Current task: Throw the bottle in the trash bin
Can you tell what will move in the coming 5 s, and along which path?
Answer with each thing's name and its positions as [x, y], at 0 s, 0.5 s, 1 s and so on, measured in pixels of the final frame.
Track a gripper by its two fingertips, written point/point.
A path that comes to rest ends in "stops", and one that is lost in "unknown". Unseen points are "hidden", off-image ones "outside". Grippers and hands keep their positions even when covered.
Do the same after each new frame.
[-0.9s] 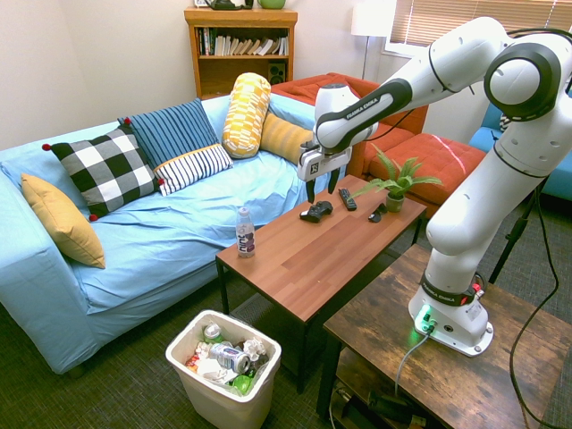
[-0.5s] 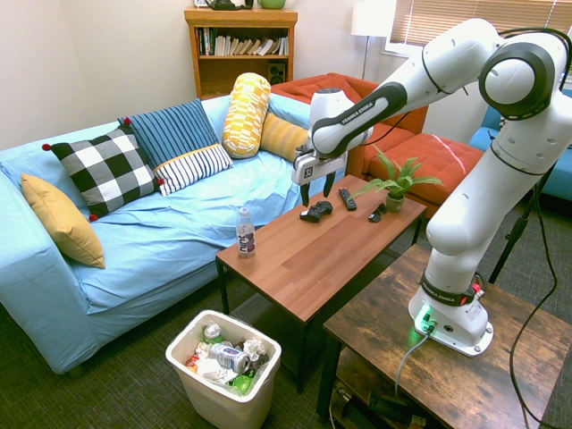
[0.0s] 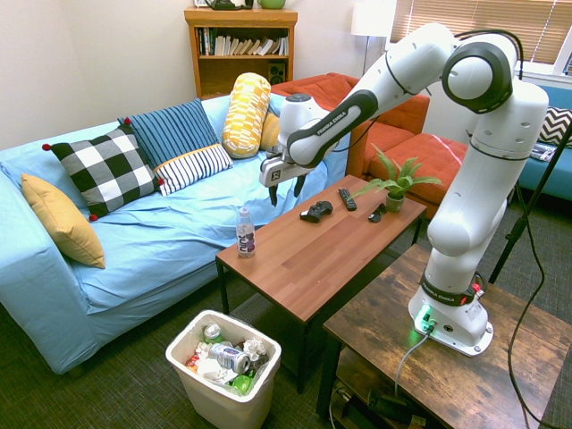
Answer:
clear plastic water bottle: [245, 234] [245, 234] [245, 234] [245, 234] [245, 234] [246, 233] [234, 225] [220, 263] [214, 305] [206, 318] [198, 324]
robot gripper: [274, 206]/[296, 197] [248, 206]/[271, 197] [238, 215]/[261, 205] [235, 222]/[257, 213] [236, 225]/[255, 216] [239, 223]/[251, 218] [228, 215]/[239, 210] [214, 255]/[224, 248] [206, 298]/[216, 289] [202, 304]/[219, 291] [199, 306]/[222, 288]

